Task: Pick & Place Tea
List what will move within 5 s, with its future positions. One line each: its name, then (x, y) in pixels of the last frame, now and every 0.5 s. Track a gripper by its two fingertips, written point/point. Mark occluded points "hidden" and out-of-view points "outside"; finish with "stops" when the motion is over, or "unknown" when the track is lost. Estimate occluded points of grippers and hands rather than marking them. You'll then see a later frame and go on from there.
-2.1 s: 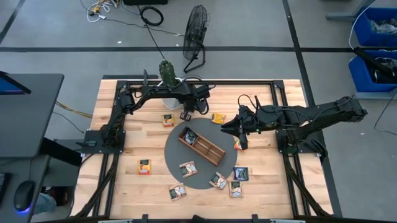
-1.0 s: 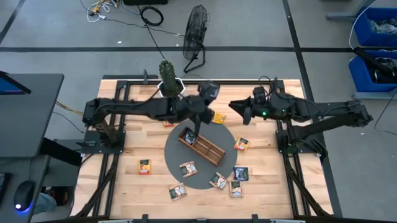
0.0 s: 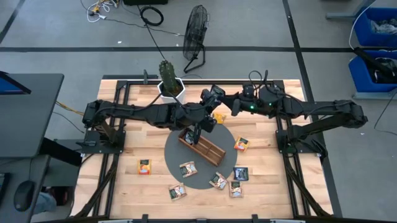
dark tea packet: (217, 94) (217, 95) (217, 95) (216, 106) (216, 111) (216, 114) (217, 116) (217, 117) (214, 119) (204, 123) (209, 127)
robot's left gripper: (218, 103)/(218, 103) (220, 102)/(219, 103) (212, 87)/(213, 94) (209, 96)/(208, 103) (211, 103)/(210, 112) (214, 105)/(213, 113) (220, 108)/(219, 116) (219, 111)/(219, 113) (217, 115)/(217, 115) (199, 126)/(199, 126) (208, 125)/(208, 125)
robot's right gripper: (218, 97)/(219, 96) (219, 94)/(219, 94) (219, 98)/(219, 98) (218, 107)/(218, 107) (218, 111)/(218, 111) (219, 116)/(219, 116) (220, 116)/(220, 116) (220, 116)/(220, 116) (219, 118)/(220, 117) (225, 120)/(226, 115) (228, 121)/(230, 116)

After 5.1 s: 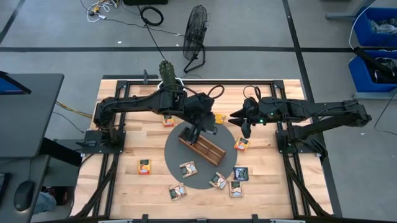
dark tea packet: (210, 128) (200, 136) (191, 138) stops
robot's left gripper: (212, 126)/(212, 126) (200, 135)/(200, 135) (193, 132)/(193, 132) (190, 133)/(190, 133) (191, 136)/(191, 136) (191, 136)/(191, 136) (193, 132)/(191, 134) (191, 113)/(190, 120) (194, 104)/(196, 111) stops
robot's right gripper: (228, 121)/(230, 116) (229, 121)/(231, 117) (229, 120)/(231, 115) (229, 119)/(231, 115) (229, 119)/(231, 115) (229, 119)/(231, 115) (229, 119)/(231, 115) (236, 135)/(238, 130) (243, 164)/(243, 158) (240, 172)/(240, 166) (239, 172)/(238, 166)

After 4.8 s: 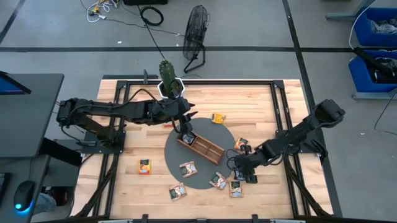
dark blue tea packet: (241, 173) (241, 173) (241, 173) (241, 173) (241, 172) (239, 158) (236, 134) (232, 113) (225, 101) (218, 89) (216, 85)
robot's left gripper: (195, 105)/(198, 111) (195, 105)/(198, 111) (195, 105)/(198, 111) (195, 105)/(198, 111) (195, 105)/(198, 111) (195, 105)/(198, 111) (196, 104)/(199, 111) (205, 98)/(207, 106) (207, 92)/(210, 101) (212, 91)/(216, 100) (211, 84)/(216, 91)
robot's right gripper: (240, 172)/(239, 166) (239, 169)/(239, 168) (239, 169)/(239, 168) (238, 172)/(236, 162) (238, 171)/(237, 165) (241, 165)/(240, 165) (239, 139)/(239, 139) (234, 102)/(234, 102) (230, 80)/(230, 80) (219, 80)/(219, 80) (220, 79)/(220, 79)

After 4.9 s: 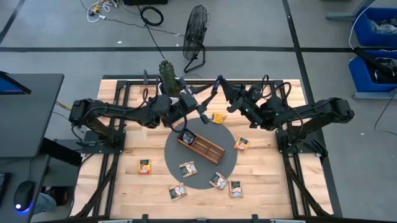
dark blue tea packet: (216, 85) (215, 85) (215, 83) (198, 98) hidden hidden hidden hidden hidden hidden hidden
robot's left gripper: (212, 85)/(217, 92) (212, 85)/(213, 87) (209, 86)/(209, 86) (189, 104)/(189, 104) (180, 127)/(180, 127) (177, 133)/(177, 133) (178, 129)/(178, 129) (184, 131)/(184, 132) (184, 138)/(184, 138) (186, 137)/(186, 137) (188, 137)/(188, 137)
robot's right gripper: (220, 79)/(220, 79) (219, 80)/(219, 80) (228, 78)/(228, 76) (234, 96)/(236, 92) (229, 122)/(230, 120) (227, 124)/(227, 123) stops

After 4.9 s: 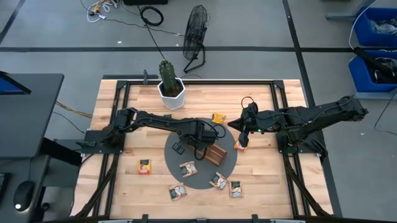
robot's left gripper: (188, 137)/(188, 137) (190, 136)/(189, 138) (189, 133)/(185, 139) (187, 129)/(182, 135) (184, 117)/(182, 125) (178, 90)/(184, 98) stops
robot's right gripper: (228, 125)/(228, 124) (228, 125)/(228, 124) (228, 125)/(228, 124) (228, 125)/(228, 124) (230, 126)/(230, 125) (242, 138)/(243, 133) (245, 167)/(244, 160) (242, 187)/(239, 179) (240, 190)/(236, 179) (240, 185)/(237, 178) (240, 178)/(240, 178)

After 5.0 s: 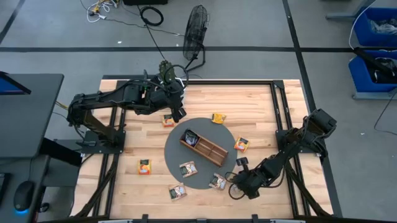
beige tea packet: (235, 183) (239, 164) (228, 133) (216, 117) (214, 114) (212, 112) (212, 111) (212, 110) (213, 110) (215, 114) (215, 114)
robot's left gripper: (178, 88)/(183, 97) (191, 101)/(195, 109) (199, 104)/(204, 110) (207, 102)/(213, 107) (208, 103)/(214, 108) (209, 102)/(214, 107) (210, 102)/(213, 105) (211, 103)/(211, 103) (215, 109)/(215, 109) (216, 112)/(216, 112) (214, 113)/(214, 113)
robot's right gripper: (240, 178)/(240, 178) (246, 155)/(246, 155) (232, 126)/(232, 126) (219, 111)/(219, 111) (218, 107)/(218, 107) (218, 104)/(218, 104) (216, 103)/(216, 103) (221, 100)/(222, 98) (230, 105)/(231, 95) (217, 118)/(217, 110) (217, 116)/(217, 112)

